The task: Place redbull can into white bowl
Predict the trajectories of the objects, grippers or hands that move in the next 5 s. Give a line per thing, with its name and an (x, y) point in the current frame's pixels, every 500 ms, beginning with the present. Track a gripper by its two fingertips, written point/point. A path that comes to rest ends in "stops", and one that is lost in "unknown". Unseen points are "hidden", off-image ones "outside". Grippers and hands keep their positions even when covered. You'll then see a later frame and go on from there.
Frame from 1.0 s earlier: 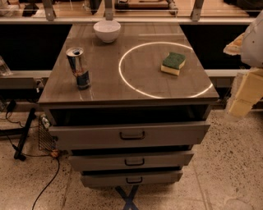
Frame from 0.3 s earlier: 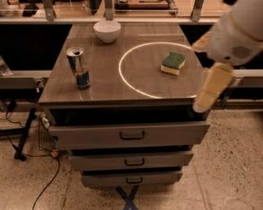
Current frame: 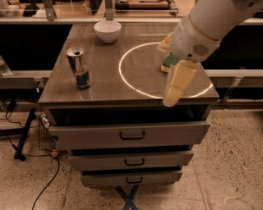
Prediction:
Red Bull can: (79, 68) (79, 68) (79, 68) (79, 68) (79, 67) (79, 66) (79, 64) (84, 56) (89, 48) (91, 35) (92, 23)
robot gripper: (168, 104)/(158, 48) (131, 102)/(121, 49) (127, 98)/(120, 44) (113, 90)/(110, 40) (100, 83)/(100, 43) (87, 76)/(90, 49) (75, 69)/(80, 56) (80, 61)/(84, 49) (85, 53)/(89, 42) (87, 41)/(90, 30) (88, 28)/(92, 18)

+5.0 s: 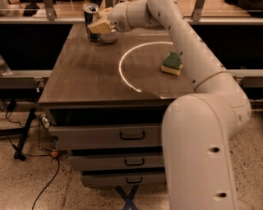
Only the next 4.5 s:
Red Bull can: (92, 23) (99, 11) (105, 0) (104, 4) (108, 10) (105, 18) (102, 22) (99, 24) stops
white bowl: (107, 31) (107, 31) (107, 31) (107, 31) (107, 31) (107, 31) (104, 33) (102, 35) stops
robot gripper: (88, 28)/(92, 18) outside outside (98, 3)/(102, 1) (100, 9)/(104, 3) (98, 21)/(102, 14) (95, 28)/(99, 20) (93, 28)/(95, 19) (92, 21)/(92, 13) outside

